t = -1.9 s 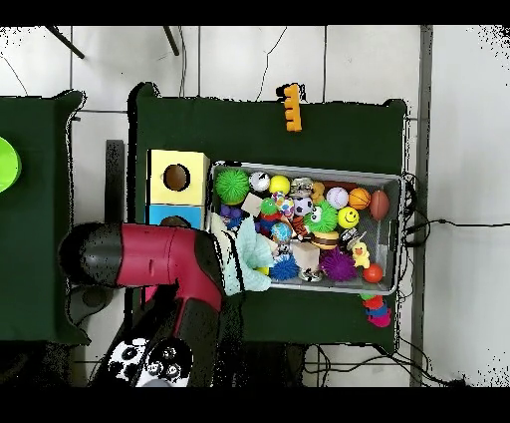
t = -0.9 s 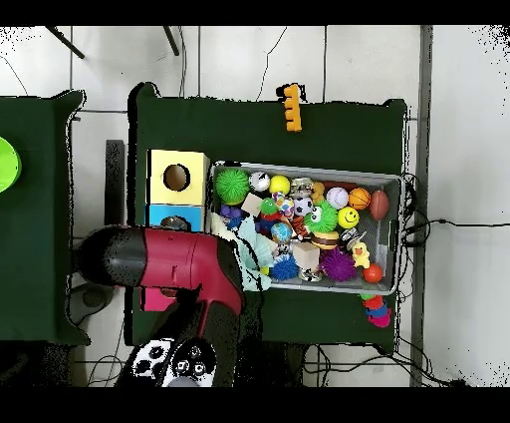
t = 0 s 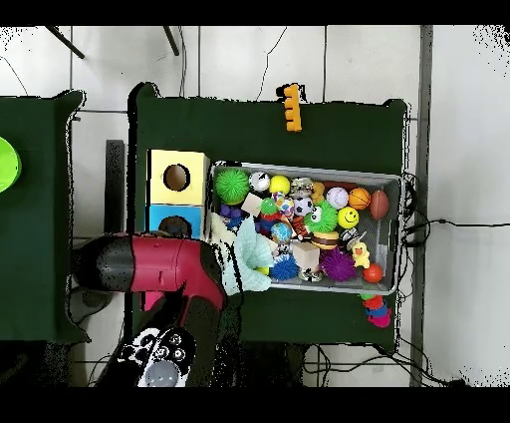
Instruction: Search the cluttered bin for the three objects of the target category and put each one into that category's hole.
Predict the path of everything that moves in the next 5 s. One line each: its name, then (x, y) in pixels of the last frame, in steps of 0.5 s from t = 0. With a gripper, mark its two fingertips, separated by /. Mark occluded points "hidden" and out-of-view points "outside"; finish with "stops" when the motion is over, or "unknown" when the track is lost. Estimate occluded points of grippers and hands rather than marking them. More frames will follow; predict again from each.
gripper: (184, 241)/(189, 243) (180, 240)/(185, 241) (178, 238)/(183, 240) (176, 238)/(179, 238) (175, 234)/(175, 234) (175, 233)/(175, 233) (175, 233)/(175, 233) (166, 247)/(166, 247) (173, 248)/(173, 248) (186, 243)/(186, 243) (193, 242)/(193, 242)

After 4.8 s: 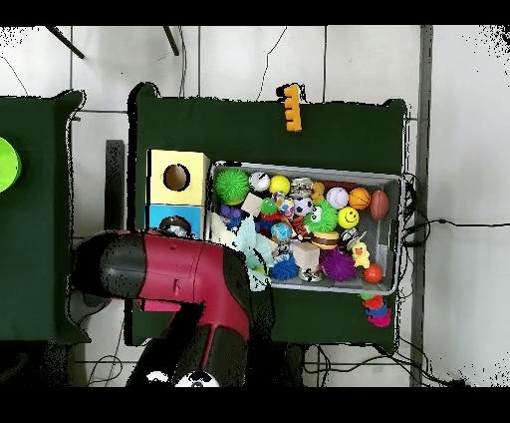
gripper: (193, 242)/(193, 242) (209, 234)/(209, 234) (218, 235)/(218, 235) (218, 235)/(218, 235) (220, 225)/(220, 225) (244, 217)/(244, 217) (247, 211)/(247, 211) (234, 213)/(234, 213) (222, 219)/(222, 219) (219, 220)/(219, 220) (215, 220)/(215, 220)

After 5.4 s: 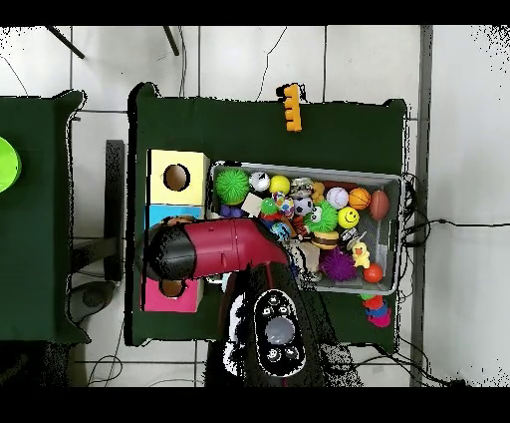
gripper: (199, 223)/(199, 223) (196, 223)/(196, 223) (209, 222)/(209, 222) (212, 232)/(212, 232) (214, 262)/(214, 262) (219, 283)/(219, 283) (221, 310)/(221, 310) (212, 336)/(212, 336) (198, 345)/(198, 345) (191, 352)/(191, 352) (193, 348)/(193, 348)

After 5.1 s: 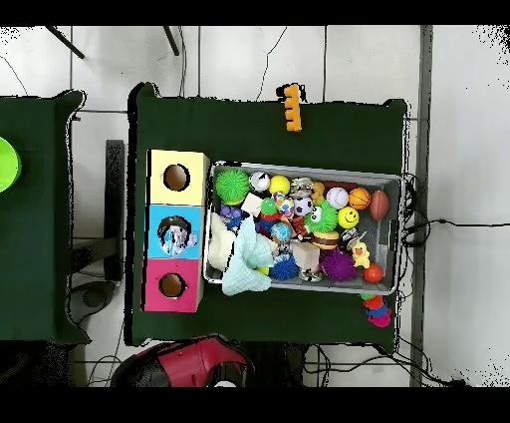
gripper: (193, 347)/(193, 347) (185, 340)/(185, 340) (184, 340)/(184, 340) (187, 340)/(187, 340) (198, 344)/(198, 344) (203, 349)/(203, 349) (202, 341)/(202, 341) (202, 334)/(202, 334) (200, 342)/(200, 342) (192, 341)/(192, 341) (178, 339)/(178, 339)

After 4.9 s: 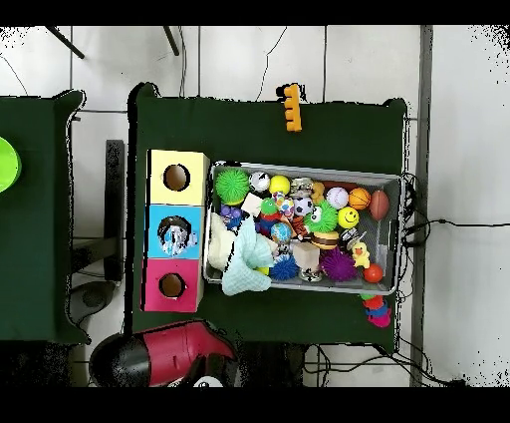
gripper: (180, 340)/(180, 340) (170, 339)/(170, 339) (168, 333)/(168, 333) (164, 320)/(164, 320) (156, 309)/(156, 309) (148, 309)/(148, 309) (148, 308)/(148, 308) (153, 300)/(153, 300) (147, 277)/(147, 277) (142, 250)/(142, 250) (169, 210)/(169, 210)

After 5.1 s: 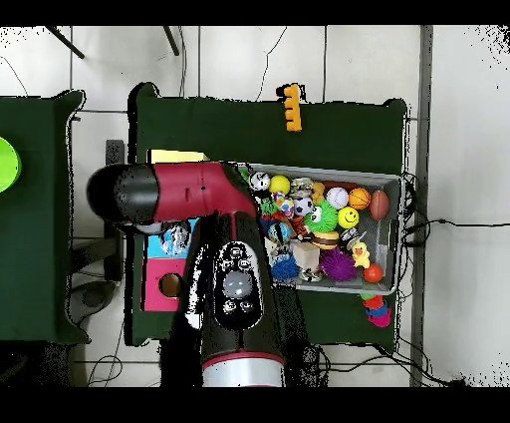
gripper: (180, 204)/(180, 204) (215, 188)/(215, 188) (217, 188)/(217, 188) (216, 190)/(216, 190) (229, 201)/(229, 201) (239, 216)/(239, 216) (234, 229)/(234, 229) (226, 238)/(226, 238) (214, 246)/(214, 246) (196, 247)/(196, 247) (195, 246)/(195, 246)

